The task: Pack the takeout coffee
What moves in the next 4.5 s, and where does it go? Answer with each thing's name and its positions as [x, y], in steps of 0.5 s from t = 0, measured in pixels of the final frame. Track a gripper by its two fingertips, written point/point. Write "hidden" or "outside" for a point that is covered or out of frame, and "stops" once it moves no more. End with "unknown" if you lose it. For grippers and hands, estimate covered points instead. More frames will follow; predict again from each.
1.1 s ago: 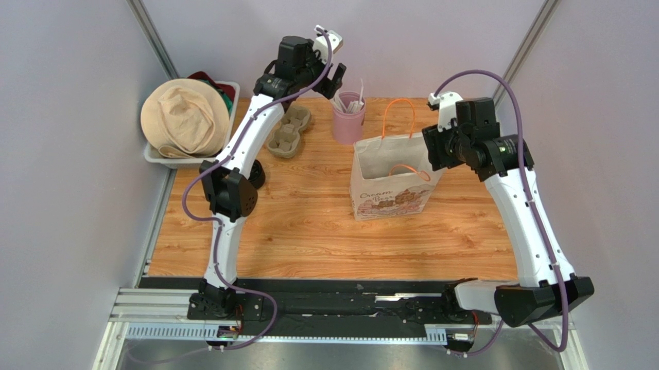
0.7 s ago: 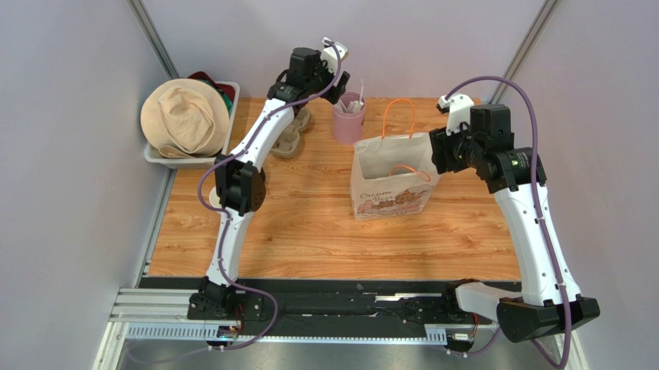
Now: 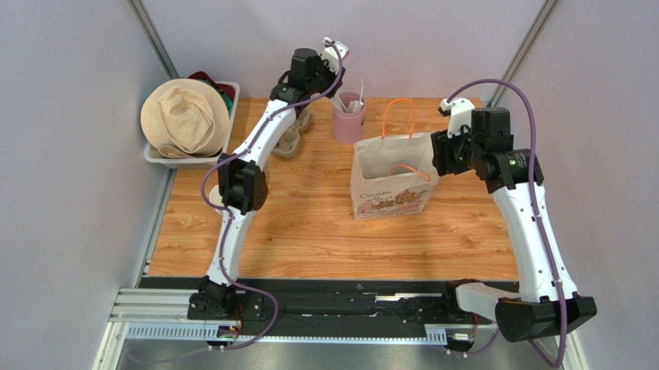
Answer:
white wrapped straw: [343, 112] [343, 112] [338, 104] [333, 71] [333, 77] [354, 124] [361, 150] [366, 162] [364, 175] [364, 175]
robot's left gripper: [335, 77]/[343, 84] [339, 82]/[339, 82] [340, 76]/[340, 76] [331, 39]/[331, 39] [317, 33]/[317, 33] [352, 88]/[352, 88] [370, 117]/[370, 117] [374, 128]/[375, 129] [358, 116]/[373, 139] [244, 77]/[275, 99]
robot's right gripper: [434, 163]/[451, 157] [435, 162]/[451, 156] [429, 163]/[457, 154] [433, 153]/[466, 144] [444, 145]/[478, 138] [442, 148]/[475, 142] [442, 151]/[475, 144] [439, 154]/[472, 146] [435, 153]/[469, 143] [439, 149]/[475, 135]

